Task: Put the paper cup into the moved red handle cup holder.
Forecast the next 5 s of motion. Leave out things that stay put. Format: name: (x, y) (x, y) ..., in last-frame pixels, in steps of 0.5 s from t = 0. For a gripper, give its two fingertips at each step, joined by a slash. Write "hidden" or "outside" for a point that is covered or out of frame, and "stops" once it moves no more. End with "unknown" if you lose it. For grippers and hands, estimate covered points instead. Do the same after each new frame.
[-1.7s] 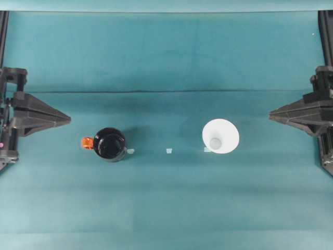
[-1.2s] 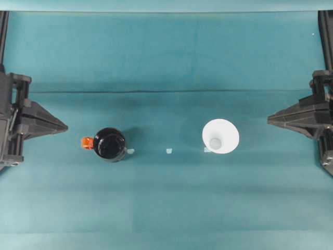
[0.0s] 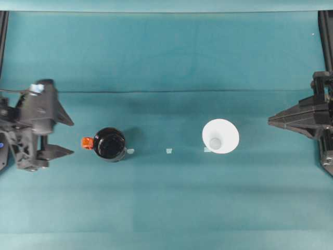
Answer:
black cup holder with red handle: (108, 144) (108, 144) (108, 144) (108, 144) (109, 146) (114, 140) (119, 131) (157, 132) (170, 136) (168, 139) (167, 141)
robot's left gripper: (78, 121)/(77, 156) (92, 129)/(91, 162) (95, 134)/(95, 165) (96, 129)/(96, 160) (96, 137)/(96, 152) (99, 142)/(99, 151) (102, 125)/(102, 136) (140, 126)/(139, 136) (160, 131)/(158, 141) (155, 134)/(154, 143) (156, 135)/(155, 144)

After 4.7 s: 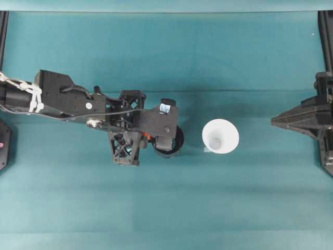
robot's left gripper: (154, 135)/(153, 144) (156, 136)/(155, 145) (157, 136)/(155, 145) (156, 135)/(154, 147) (160, 126)/(156, 156) (135, 121)/(130, 154) (111, 118)/(107, 152) (106, 119)/(102, 153) (102, 119)/(97, 153) stops
robot's right gripper: (274, 121)/(274, 121) (274, 121)/(274, 120) (274, 121)/(274, 121) (274, 121)/(274, 121) (274, 121)/(274, 121) (275, 122)/(275, 122) (275, 110)/(275, 109) (259, 117)/(268, 89) (237, 121)/(252, 90) (219, 130)/(235, 102) (220, 137)/(235, 111)

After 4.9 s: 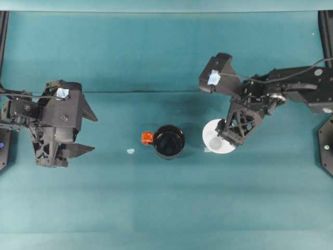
white paper cup: (221, 136) (221, 136) (221, 137) (218, 129) (203, 117) (176, 123) (171, 134) (172, 138) (169, 140) stops
robot's right gripper: (219, 137)/(235, 110) (220, 137)/(234, 113) (224, 128)/(225, 128) (223, 126)/(223, 126) (213, 106)/(213, 106) (174, 109)/(174, 109) (173, 124)/(173, 124) (175, 127)/(175, 126) (173, 127)/(174, 126) (166, 140)/(179, 115) (165, 137)/(177, 111)

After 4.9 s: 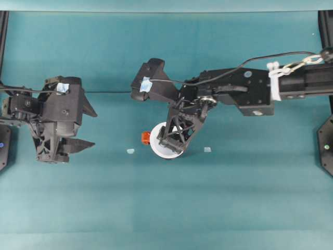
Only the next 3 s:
robot's right gripper: (165, 140)/(178, 114) (169, 134)/(179, 104) (172, 135)/(183, 104) (172, 138)/(181, 106) stops

